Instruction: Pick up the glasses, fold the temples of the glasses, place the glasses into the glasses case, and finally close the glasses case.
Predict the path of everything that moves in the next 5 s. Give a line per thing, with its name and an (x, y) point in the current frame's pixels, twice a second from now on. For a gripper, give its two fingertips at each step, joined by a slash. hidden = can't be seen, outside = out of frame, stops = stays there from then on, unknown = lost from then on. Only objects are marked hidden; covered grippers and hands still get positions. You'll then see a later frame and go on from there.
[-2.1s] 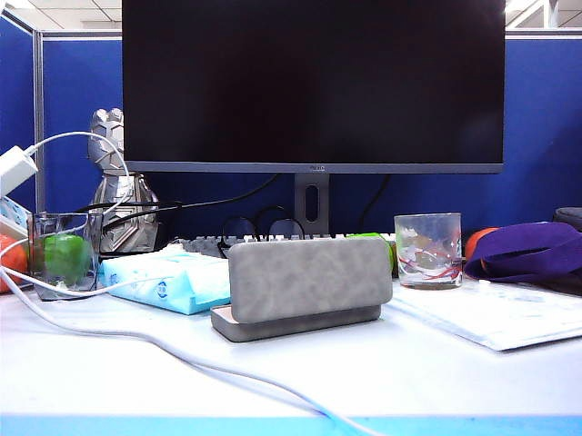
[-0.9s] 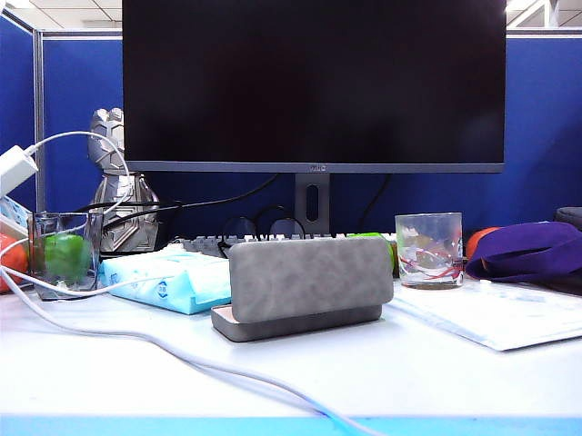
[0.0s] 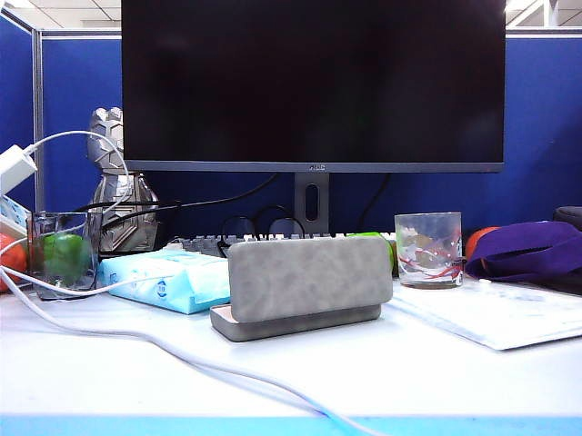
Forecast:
black-framed glasses: (264, 237) (264, 237) (264, 237) (264, 237) (264, 237) (274, 235) (276, 198) (264, 162) hidden hidden hidden
robot's right gripper: outside (341, 11)/(343, 12) (330, 104)/(332, 105) (283, 204)/(311, 222) (282, 231)/(309, 250) (283, 262)/(306, 278) (289, 256)/(291, 257) (282, 149)/(284, 150) outside outside outside

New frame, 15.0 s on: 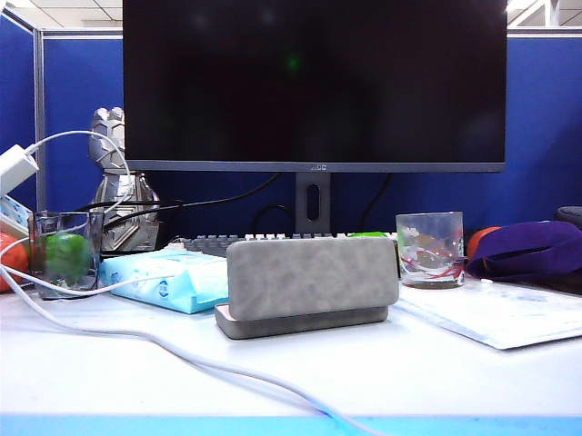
black-framed glasses: hidden hidden hidden hidden (258, 201) (287, 240) (300, 247) (293, 245) (291, 256) (298, 260) (299, 253)
gray glasses case: (306, 287) (306, 287) (306, 287) (306, 287) (306, 287) (314, 295) (321, 303) stops
robot's left gripper: outside outside outside (231, 58)/(232, 54) (254, 206)/(255, 203) (327, 235)/(329, 232) (316, 247)/(319, 244) (305, 231)/(308, 229) (312, 241)/(315, 239) (314, 255)/(317, 254) (315, 246)/(318, 245)
robot's right gripper: outside outside outside (310, 108)/(312, 109) (335, 42)/(337, 43) (332, 32)/(334, 33) (337, 30)/(338, 31) (338, 24)/(340, 25) (336, 23)/(338, 24) stops

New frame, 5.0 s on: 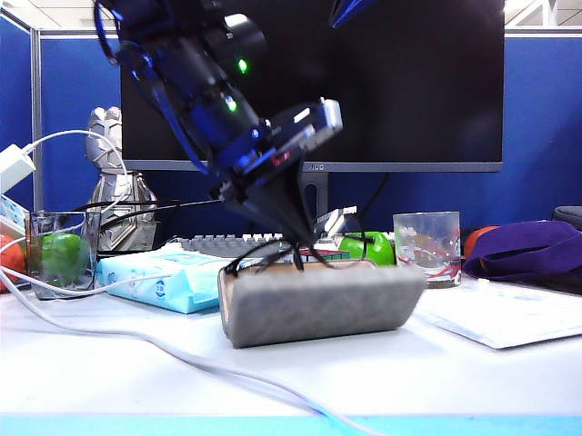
black-framed glasses: (299, 253) (302, 264) (306, 272) (306, 272) (306, 271) (306, 267) (305, 280) (307, 291) (307, 292) (306, 292) hidden
robot's left gripper: (315, 245)/(318, 245) (325, 266)/(327, 266) (329, 279)/(334, 279) (324, 269)/(343, 269) (320, 262)/(324, 262) (279, 260)/(280, 260) (288, 256)/(289, 256) (294, 284)/(295, 284) (296, 292)/(297, 291) (300, 297)/(301, 296) (327, 309)/(328, 308)
robot's right gripper: (333, 21)/(334, 22) (331, 20)/(333, 21) (330, 19)/(331, 20) (330, 18)/(332, 20) (367, 37)/(369, 38) (408, 112)/(410, 113) (389, 177)/(391, 178) (379, 269)/(382, 269) (360, 319)/(362, 319) (348, 308)/(350, 308) (330, 308)/(332, 308)

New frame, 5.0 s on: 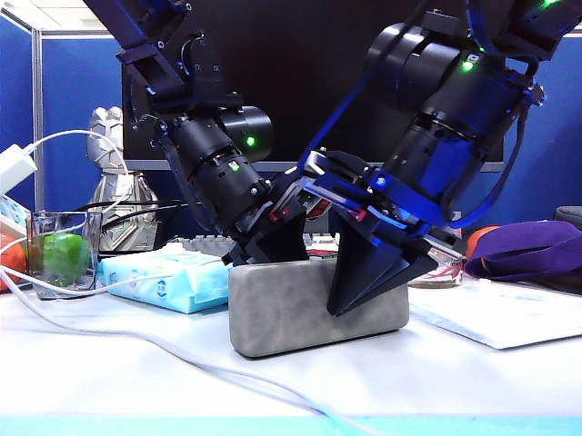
gray glasses case: (318, 306) (334, 307) (340, 306) (320, 303) (324, 309) (353, 327) stops
robot's left gripper: (327, 309)/(328, 308) (306, 285)/(307, 285) (292, 152)/(293, 151) (278, 1)/(279, 0) outside outside outside outside outside (62, 104)/(62, 103) (14, 165)/(15, 165)
robot's right gripper: (330, 308)/(332, 308) (349, 245)/(351, 246) (349, 251)/(351, 251) (314, 253)/(315, 253) (285, 266)/(287, 266) (314, 300)/(316, 300) (325, 40)/(327, 41) outside outside outside outside

